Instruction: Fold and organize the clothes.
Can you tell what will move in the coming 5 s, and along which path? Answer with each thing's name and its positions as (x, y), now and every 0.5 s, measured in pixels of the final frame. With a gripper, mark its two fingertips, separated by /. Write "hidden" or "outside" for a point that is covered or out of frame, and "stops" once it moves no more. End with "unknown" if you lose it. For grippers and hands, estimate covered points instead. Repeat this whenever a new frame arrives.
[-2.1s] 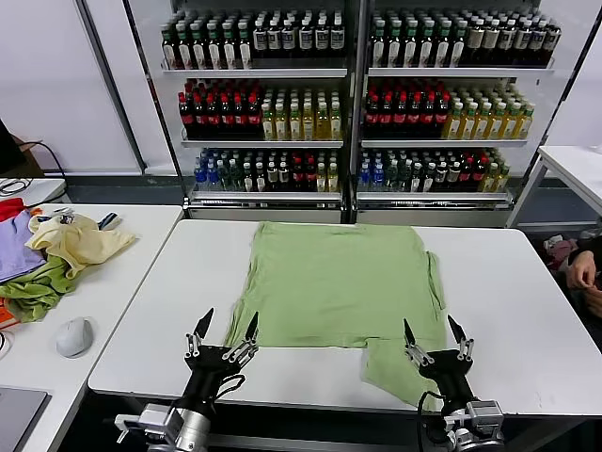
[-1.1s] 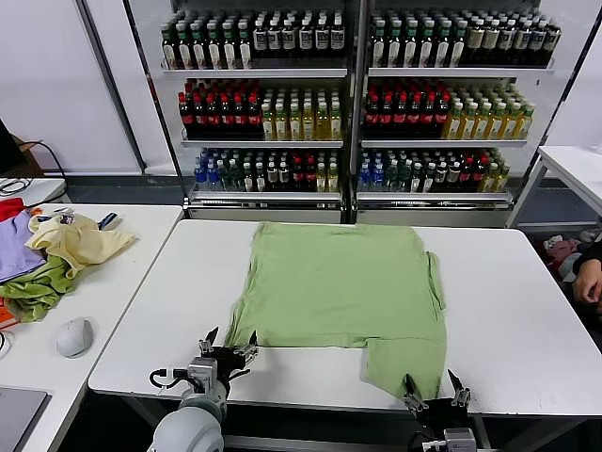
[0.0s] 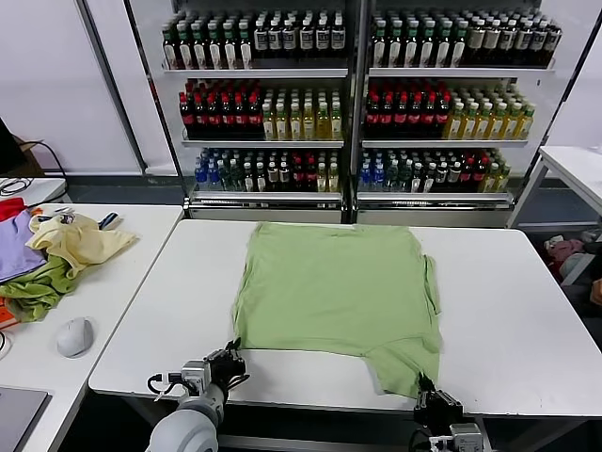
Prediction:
light green polo shirt: (342, 296) (340, 285) (338, 275) (337, 269) (337, 267) (337, 267) (337, 267) (337, 269) (341, 278) (343, 297) (343, 317)
robot's left gripper: (236, 341)/(239, 341) (236, 314)/(238, 314) (242, 293)/(244, 293) (244, 281)/(245, 281) (233, 280)/(246, 282) (223, 289)/(255, 293) (234, 291)/(258, 293) (241, 301)/(245, 301) (239, 308)/(241, 308) (233, 342)/(235, 342) (212, 350)/(227, 351)
robot's right gripper: (422, 370)/(419, 370) (431, 322)/(428, 322) (421, 282)/(418, 283) (407, 265)/(404, 266) (413, 265)/(395, 268) (438, 283)/(403, 286) (432, 303)/(409, 304) (424, 310)/(420, 310) (429, 317)/(425, 317) (443, 338)/(439, 338) (453, 337)/(431, 339)

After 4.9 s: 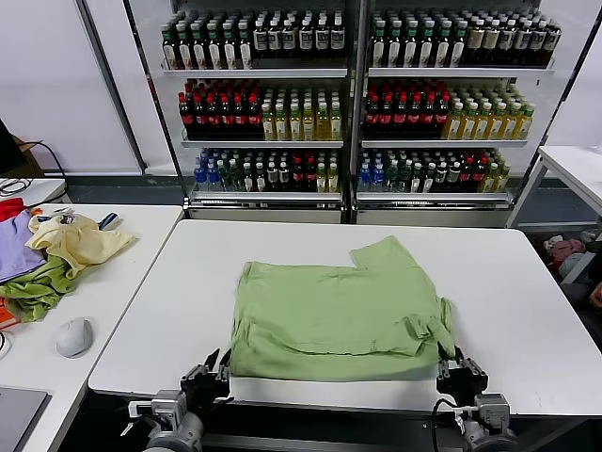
light green polo shirt: (343, 317) (343, 317) (343, 317) (343, 317) (343, 317) (342, 318) (341, 318) (339, 317) (338, 325) (337, 334) (337, 339)
robot's left gripper: (216, 352)/(228, 352) (200, 317)/(234, 318) (216, 280)/(250, 280) (227, 263)/(258, 264) (235, 267)/(266, 269) (248, 273)/(262, 274) (255, 275)/(257, 275) (247, 269)/(249, 269) (242, 293)/(244, 293) (240, 319)/(245, 320) (220, 320)/(246, 322)
robot's right gripper: (452, 340)/(433, 342) (452, 294)/(413, 298) (424, 252)/(391, 256) (416, 240)/(385, 241) (406, 245)/(377, 246) (393, 253)/(380, 253) (390, 252)/(388, 252) (406, 243)/(403, 243) (425, 266)/(422, 266) (429, 292)/(426, 292) (437, 300)/(413, 299)

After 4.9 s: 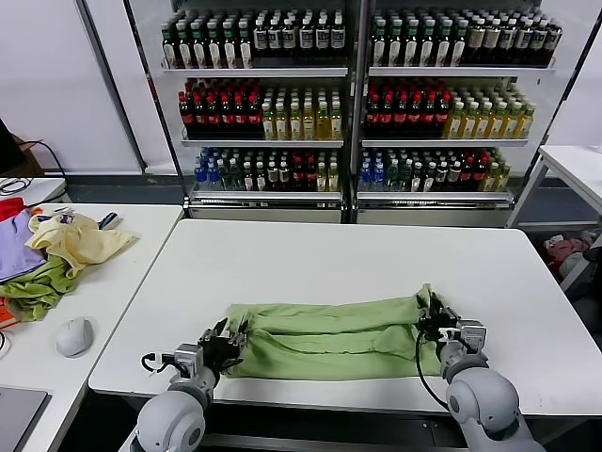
light green polo shirt: (337, 339) (337, 339) (337, 339) (318, 335) (264, 329) (288, 326) (308, 324) (314, 326) stops
robot's left gripper: (225, 321)/(245, 323) (220, 320)/(256, 319) (223, 333)/(252, 331) (221, 328)/(228, 328) (169, 298)/(173, 298) (233, 278)/(236, 277) (305, 283)/(308, 282) (336, 299)/(358, 294) (283, 302)/(315, 294) (245, 315)/(278, 311) (260, 321)/(277, 320)
robot's right gripper: (432, 299)/(415, 299) (447, 302)/(410, 301) (446, 301)/(409, 300) (446, 298)/(409, 298) (444, 295)/(406, 295) (447, 295)/(409, 296) (447, 294)/(409, 295) (441, 296)/(404, 297) (437, 295)/(400, 296) stops

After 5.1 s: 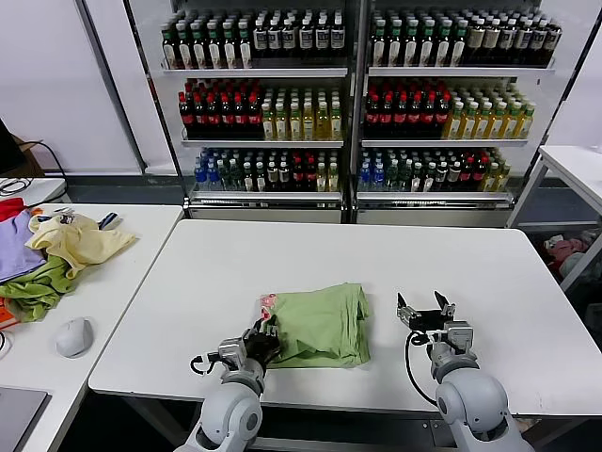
light green polo shirt: (314, 327) (280, 317) (213, 297) (230, 297) (280, 299) (293, 303) (301, 300) (309, 297) (318, 294) (330, 292) (342, 289)
robot's left gripper: (263, 322)/(275, 320) (247, 302)/(249, 301) (169, 261)/(171, 260) (236, 261)/(238, 260) (321, 283)/(331, 282) (307, 281)/(339, 280) (224, 286)/(259, 280) (203, 296)/(240, 289) (202, 297)/(240, 291) (210, 297)/(248, 293) (219, 293)/(259, 292)
robot's right gripper: (434, 294)/(398, 296) (433, 292)/(397, 294) (433, 288)/(396, 290) (443, 285)/(404, 286) (446, 283)/(408, 283) (416, 283)/(379, 285) (364, 297)/(331, 298) (351, 298)/(330, 299) (373, 276)/(369, 277) (409, 262)/(387, 266) (441, 274)/(403, 277)

